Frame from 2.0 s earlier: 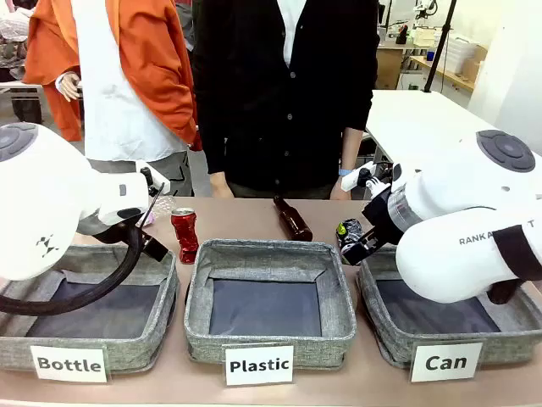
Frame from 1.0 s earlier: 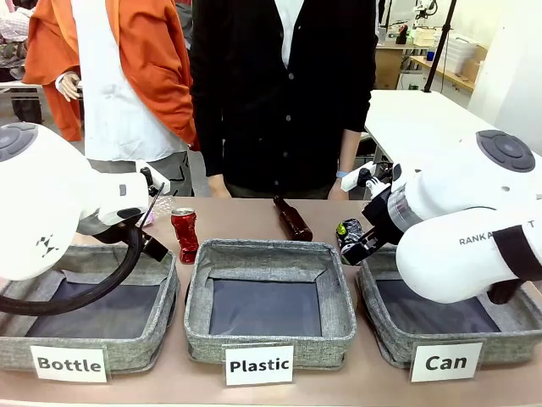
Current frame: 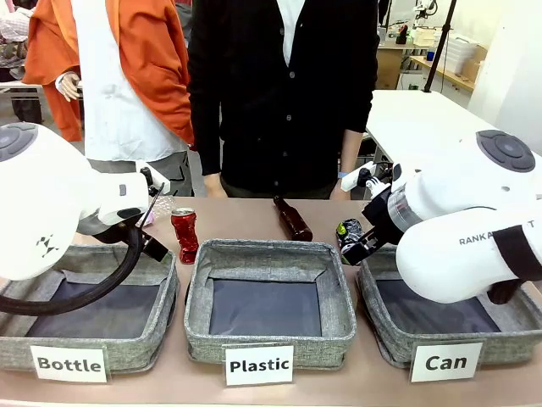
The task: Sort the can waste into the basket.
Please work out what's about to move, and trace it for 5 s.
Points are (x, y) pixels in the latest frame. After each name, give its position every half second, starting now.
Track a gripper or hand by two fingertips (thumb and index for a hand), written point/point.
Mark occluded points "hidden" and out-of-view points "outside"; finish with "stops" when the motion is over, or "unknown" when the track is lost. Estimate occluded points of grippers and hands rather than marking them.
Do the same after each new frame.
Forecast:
large clear plastic bottle: hidden hidden (409, 209) (409, 209) (409, 209) (408, 207) (404, 202) (388, 195) (321, 182) (284, 248) (268, 317)
hand on the right: (328, 204)/(336, 216) (328, 204)/(336, 216) (327, 204)/(335, 216) (326, 203)/(335, 215) (346, 178)/(357, 189) (360, 166)/(375, 181) (366, 177)/(389, 199) (363, 182)/(384, 210) (326, 169)/(303, 198) (335, 205)/(279, 224) (347, 200)/(285, 207)
robot's left gripper: (162, 257)/(133, 237) (173, 249)/(143, 231) (112, 168)/(97, 176) outside outside outside outside (18, 135)/(3, 155) (70, 151)/(52, 162) (93, 173)/(81, 173) (118, 183)/(121, 165)
robot's right gripper: (372, 240)/(343, 259) (360, 232)/(331, 250) (452, 175)/(440, 152) outside outside stops

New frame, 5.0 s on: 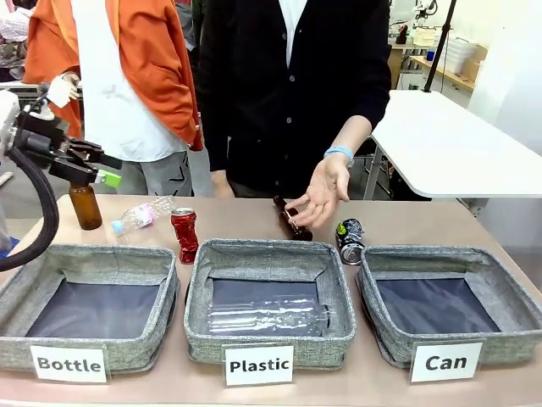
crushed red can: (185, 236) (185, 236) (185, 236) (185, 236) (185, 236) (185, 236) (185, 236) (186, 235) (189, 234) (165, 194) (47, 190)
dark brown glass bottle: (293, 220) (293, 220) (293, 220) (293, 220) (293, 220) (293, 220) (293, 220) (294, 214) (296, 199) (274, 178) (246, 188)
hand on the left: (235, 198)/(227, 209) (224, 199)/(216, 210) (209, 199)/(201, 211) (198, 200)/(191, 212) (196, 200)/(188, 212) (198, 199)/(192, 212) (213, 198)/(205, 210) (224, 195)/(216, 206) (229, 192)/(222, 201) (274, 153)/(262, 180) (255, 176)/(235, 196)
hand on the right: (347, 200)/(285, 207) (332, 198)/(295, 204) (311, 200)/(303, 209) (298, 201)/(307, 212) (297, 203)/(306, 215) (299, 200)/(308, 210) (289, 202)/(308, 215) (286, 204)/(312, 229) (293, 191)/(305, 226) (285, 176)/(279, 197) (281, 184)/(286, 187)
robot's left gripper: (118, 183)/(121, 165) (119, 182)/(125, 164) (137, 221)/(148, 201) (153, 231)/(164, 213) (163, 237)/(172, 221) (178, 240)/(188, 224) (186, 240)/(196, 224) (197, 240)/(200, 235) (197, 241)/(199, 236) (177, 203)/(179, 199) (70, 187)/(78, 181)

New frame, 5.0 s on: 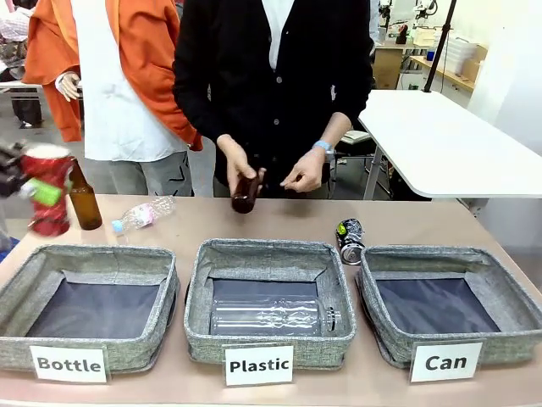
crushed red can: (47, 190) hidden hidden hidden (53, 186) (276, 183) (393, 216) (419, 244) (413, 258) (405, 282) (410, 296)
dark brown glass bottle: (246, 188) (195, 236) (143, 283) (108, 310) (98, 304) (101, 304) stops
hand on the left: (255, 176)/(235, 196) (215, 215)/(182, 235) (176, 254)/(130, 274) (182, 254)/(141, 269) (256, 192)/(246, 197) (225, 198)/(218, 209) (208, 200)/(201, 212) (203, 200)/(195, 212) (196, 200)/(186, 209) (183, 199)/(165, 202) (126, 200)/(91, 188)
hand on the right: (281, 184)/(286, 187) (299, 191)/(305, 197) (317, 198)/(325, 208) (330, 203)/(339, 215) (337, 205)/(346, 217) (318, 203)/(327, 215) (306, 203)/(315, 215) (307, 203)/(315, 215) (309, 203)/(318, 215) (313, 203)/(321, 215) (323, 203)/(331, 215)
robot's left gripper: (70, 187)/(78, 181) (19, 205)/(32, 197) outside outside (59, 191)/(70, 186) (272, 195)/(278, 189) (419, 230)/(422, 221) (427, 268)/(430, 259) (417, 272)/(429, 241) (415, 274)/(426, 246) (391, 252)/(399, 230)

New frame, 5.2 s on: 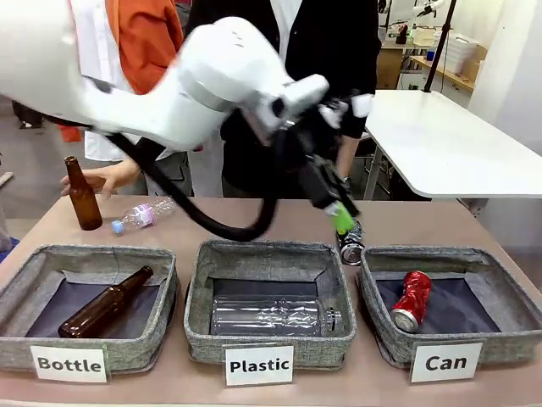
amber glass bottle: (83, 196) (97, 185) (154, 170) (222, 168) (180, 179) (91, 241) (68, 279) (64, 297) stops
hand on the left: (103, 200)/(62, 182) (109, 199)/(81, 193) (168, 173)/(143, 181) (224, 152)/(218, 187) (171, 165)/(178, 197) (115, 218)/(68, 242) (104, 256)/(47, 275) (118, 265)/(70, 281) (151, 238)/(120, 253) (185, 212)/(170, 225) (199, 204)/(191, 216)
hand on the right: (327, 203)/(335, 215) (324, 204)/(332, 216) (324, 205)/(332, 217) (324, 205)/(333, 217) (324, 205)/(332, 217) (324, 205)/(332, 216) (322, 203)/(331, 215) (319, 202)/(327, 214) (312, 203)/(321, 215) (306, 203)/(315, 215) (306, 206)/(315, 217)
robot's left gripper: (350, 232)/(359, 220) (196, 192)/(205, 197) outside outside outside outside outside outside outside (39, 217)/(52, 243) (40, 215)/(52, 241)
robot's right gripper: outside outside (508, 251)/(499, 195) (510, 248)/(503, 190) (511, 248)/(503, 191) (511, 248)/(504, 191) (486, 243)/(469, 195) (389, 213)/(357, 197) (397, 214)/(364, 198) (378, 219)/(343, 209) (365, 227)/(330, 221)

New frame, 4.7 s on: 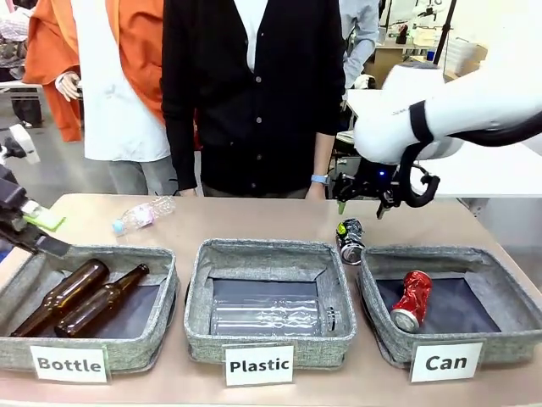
crushed black can: (350, 242) (350, 242) (350, 242) (352, 240) (357, 232) (368, 206) (444, 227) (472, 248) (487, 276) (454, 318) (451, 314)
small plastic bottle with blue cap: (145, 215) (145, 215) (145, 215) (145, 215) (145, 215) (145, 215) (198, 217) (234, 211) (264, 221) (269, 280) (275, 288)
hand on the left: (198, 201)/(190, 214) (200, 205)/(192, 217) (202, 203)/(194, 215) (230, 193)/(221, 202) (229, 181)/(218, 188) (158, 224)/(124, 215) (210, 205)/(185, 225) (239, 198)/(216, 226) (260, 191)/(241, 227) (254, 186)/(243, 225) (270, 181)/(261, 198)
hand on the right: (304, 203)/(313, 215) (307, 207)/(316, 219) (307, 204)/(316, 216) (314, 204)/(323, 216) (322, 204)/(330, 216) (328, 205)/(336, 217) (330, 205)/(339, 217) (334, 204)/(342, 216) (336, 203)/(344, 215) (334, 203)/(342, 215) (330, 203)/(339, 215)
robot's left gripper: (59, 229)/(69, 253) (39, 214)/(51, 239) stops
robot's right gripper: (377, 220)/(341, 213) (366, 239)/(331, 233) (357, 247)/(339, 244) (356, 248)/(337, 245) (348, 246)/(346, 246) (355, 220)/(355, 220) (411, 240)/(411, 240) (487, 301)/(487, 301) (476, 278)/(490, 298) (469, 275)/(482, 296) (440, 259)/(447, 268)

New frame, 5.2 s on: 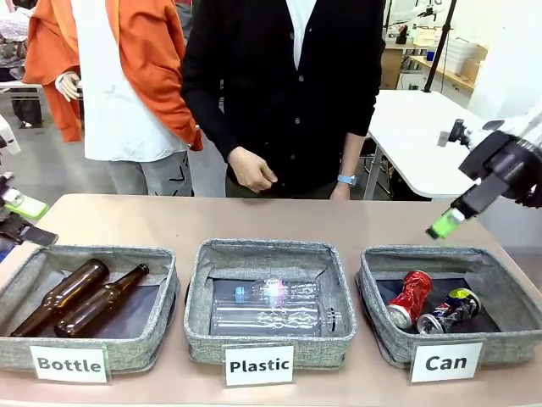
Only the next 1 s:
hand on the left: (276, 180)/(268, 187) (227, 202)/(219, 212) (209, 203)/(202, 215)
hand on the right: (329, 203)/(337, 215) (316, 203)/(324, 215) (304, 201)/(313, 213)
robot's right gripper: (428, 239)/(433, 232) (431, 199)/(441, 162) (424, 205)/(432, 170)

